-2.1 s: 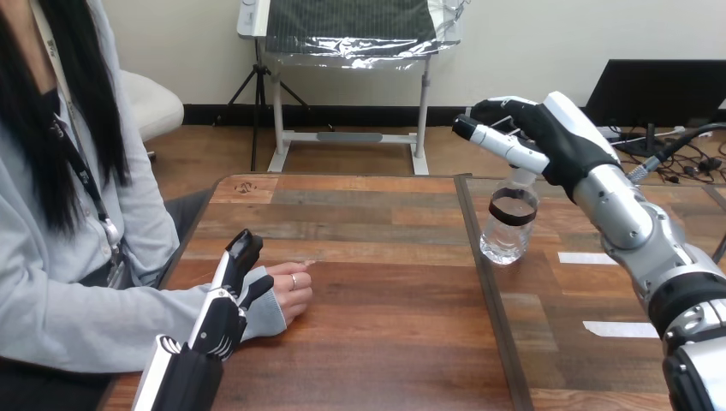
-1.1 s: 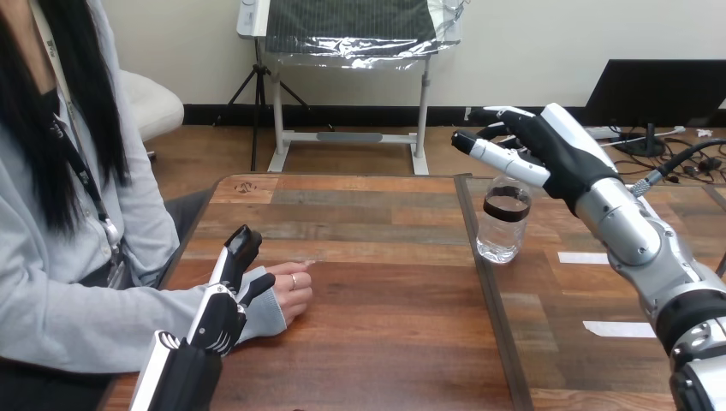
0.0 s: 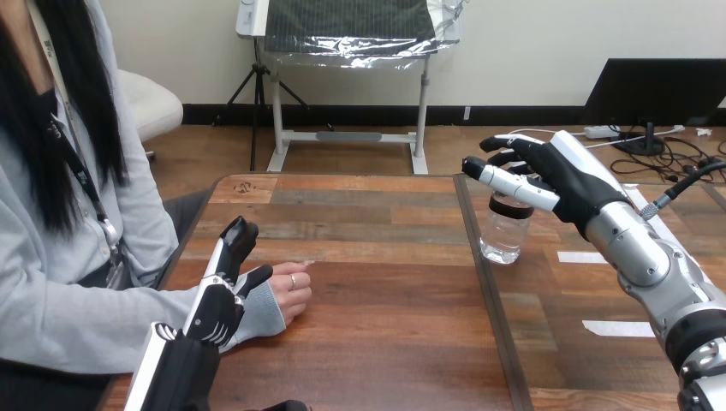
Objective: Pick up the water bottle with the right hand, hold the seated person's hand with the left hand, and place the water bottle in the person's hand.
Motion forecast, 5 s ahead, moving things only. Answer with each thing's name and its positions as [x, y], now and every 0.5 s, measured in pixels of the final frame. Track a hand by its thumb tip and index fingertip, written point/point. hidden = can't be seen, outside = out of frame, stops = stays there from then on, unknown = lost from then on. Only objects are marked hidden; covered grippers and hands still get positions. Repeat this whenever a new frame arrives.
left robot hand: [269, 270]/[253, 227] [263, 273]/[247, 231] [260, 276]/[242, 235] [258, 283]/[240, 239] [257, 291]/[241, 247] stops
right robot hand: [466, 166]/[482, 144] [464, 162]/[480, 139] [461, 145]/[473, 119] [457, 148]/[467, 127] [463, 184]/[480, 171] [485, 173]/[496, 159] [505, 113]/[520, 85] [513, 81]/[543, 41] [515, 78]/[557, 36] [507, 90]/[554, 57] [493, 108]/[542, 80]

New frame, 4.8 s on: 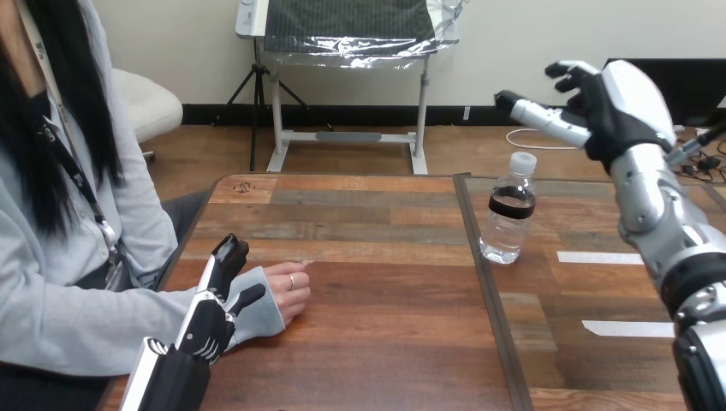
clear water bottle with black band: [509, 211] [509, 211] [509, 211] [509, 211] [511, 214] [509, 216] [503, 218] [500, 220] [497, 221] [503, 222] [506, 224]
left robot hand: [261, 290]/[244, 245] [260, 288]/[246, 246] [261, 293]/[247, 250] [258, 300]/[244, 257] [258, 305]/[240, 260] [258, 307]/[238, 261] [258, 307]/[236, 262] [257, 305]/[237, 260] [256, 301]/[238, 255] stops
right robot hand: [499, 100]/[548, 70] [483, 119]/[532, 94] [467, 146]/[518, 124] [463, 158]/[514, 133] [464, 170]/[515, 145] [462, 177]/[511, 152] [458, 181]/[505, 156] [454, 185]/[499, 159] [451, 187]/[493, 161] [465, 193]/[508, 161] [477, 203]/[525, 164]

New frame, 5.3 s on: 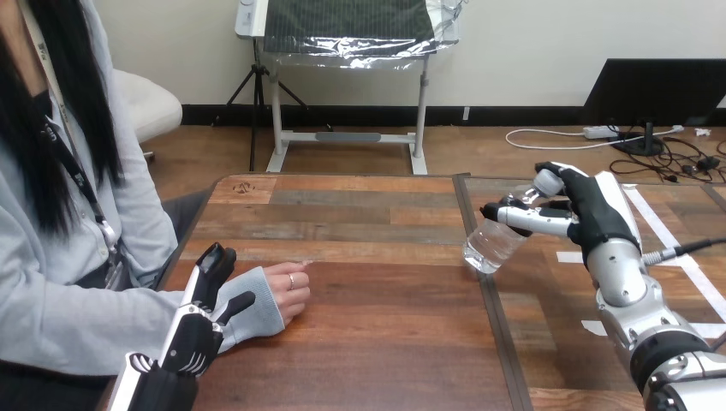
clear water bottle with black band: [507, 225] [510, 227] [510, 227] [508, 226] [499, 226] [471, 229] [448, 231] [432, 233] stops
right robot hand: [484, 210]/[537, 167] [487, 209]/[540, 169] [487, 205]/[539, 169] [484, 199]/[535, 167] [483, 208]/[527, 175] [474, 238]/[510, 204] [469, 255]/[500, 222] [471, 250]/[500, 224] [472, 248]/[501, 223] [465, 250]/[493, 220] [455, 248]/[490, 210]

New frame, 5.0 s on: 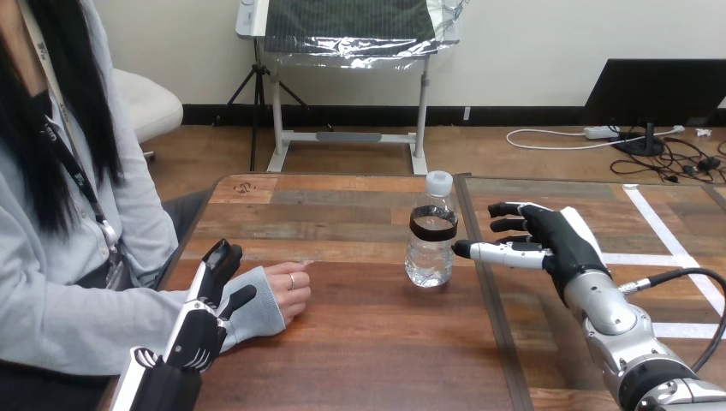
clear water bottle with black band: [432, 233] [432, 233] [432, 233] [432, 233] [432, 233] [432, 233] [432, 233] [433, 233] [429, 233] [422, 234] [406, 239]
right robot hand: [455, 248]/[490, 210] [447, 240]/[495, 199] [441, 237]/[491, 196] [432, 238]/[482, 199] [422, 240]/[472, 204] [413, 242]/[463, 209] [402, 244]/[455, 213] [398, 245]/[452, 213] [394, 241]/[449, 212] [389, 244]/[441, 214] [386, 256]/[428, 221]

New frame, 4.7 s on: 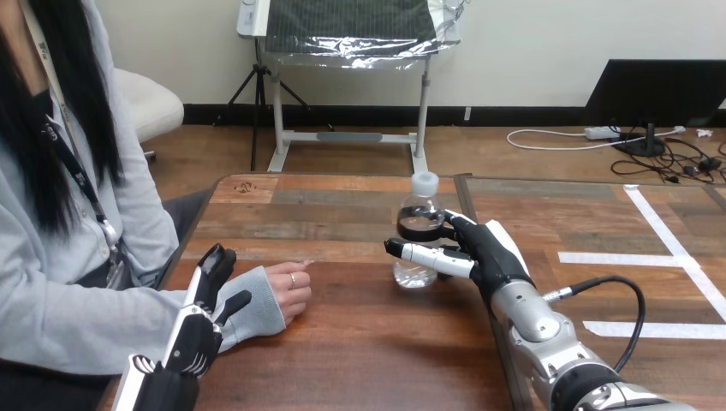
clear water bottle with black band: [419, 234] [398, 242] [388, 246] stops
right robot hand: [388, 245]/[438, 215] [385, 263]/[422, 226] [385, 267]/[406, 245] [387, 264]/[411, 243] [389, 261]/[415, 241] [389, 260]/[415, 240] [393, 245]/[420, 226] [397, 230]/[425, 212] [394, 237]/[428, 215] [391, 237]/[429, 218] [384, 233]/[418, 219]

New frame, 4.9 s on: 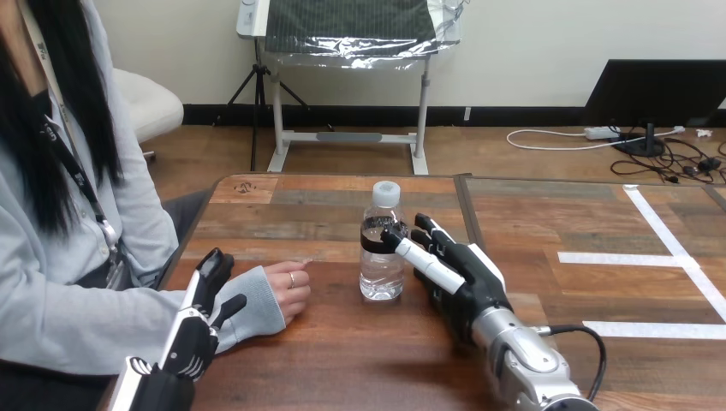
left robot hand: [242, 300]/[229, 258] [236, 296]/[225, 257] [230, 293]/[220, 255] [231, 296]/[218, 257] [232, 298]/[219, 258] [235, 298]/[222, 260] [239, 298]/[225, 260] [250, 303]/[229, 261] [260, 312]/[233, 263] stops
right robot hand: [385, 234]/[419, 219] [382, 232]/[416, 219] [379, 229]/[413, 219] [371, 235]/[414, 217] [361, 239]/[413, 215] [349, 242]/[406, 215] [340, 246]/[402, 216] [337, 249]/[402, 217] [341, 260]/[402, 220] [352, 263]/[403, 230] [361, 263]/[403, 242]

